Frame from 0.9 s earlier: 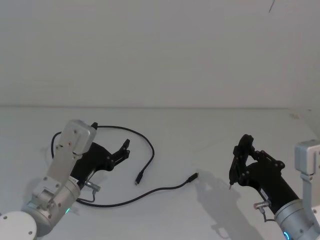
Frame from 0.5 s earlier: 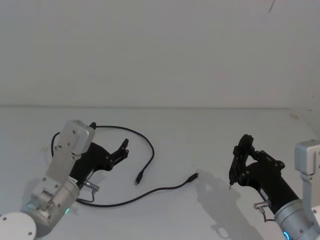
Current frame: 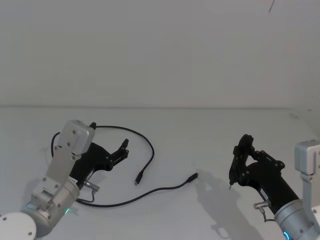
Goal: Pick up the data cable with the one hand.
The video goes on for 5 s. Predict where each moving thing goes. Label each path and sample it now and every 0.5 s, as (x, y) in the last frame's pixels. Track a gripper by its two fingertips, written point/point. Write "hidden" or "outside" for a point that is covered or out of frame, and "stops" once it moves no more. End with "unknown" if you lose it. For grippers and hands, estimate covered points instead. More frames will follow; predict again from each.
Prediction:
black data cable: (115, 167) (115, 167) (115, 167) (115, 167) (115, 167) (115, 166) (115, 165) (115, 165) (113, 163) (113, 162) (113, 157)
black test pen: (238, 163) (238, 163) (238, 163) (238, 163) (238, 163) (238, 161) (238, 160) (238, 160) (237, 159) (235, 149) (229, 132)
robot's left gripper: (96, 122)/(127, 139) (100, 123)/(131, 141) (116, 132)/(143, 154) (127, 147)/(149, 172) (135, 154)/(155, 180) (142, 164)/(160, 190) (144, 170)/(161, 194) (148, 175)/(159, 191) (151, 182)/(153, 185) (155, 175)/(156, 177) (152, 161)/(153, 163)
robot's right gripper: (237, 146)/(247, 144) (237, 146)/(247, 144) (237, 146)/(247, 144) (237, 146)/(247, 144) (237, 146)/(247, 144) (237, 146)/(247, 144) (237, 146)/(247, 144) (237, 146)/(247, 144) (237, 146)/(247, 144) (236, 130)/(245, 128) (228, 112)/(238, 110)

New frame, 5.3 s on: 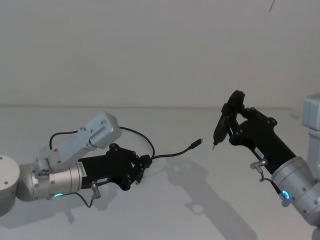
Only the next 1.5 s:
black test pen: (225, 121) (219, 110) (217, 110) (214, 109)
robot's right gripper: (226, 103)/(236, 100) (221, 92)/(230, 89) (217, 91)/(226, 88) (215, 90)/(224, 87)

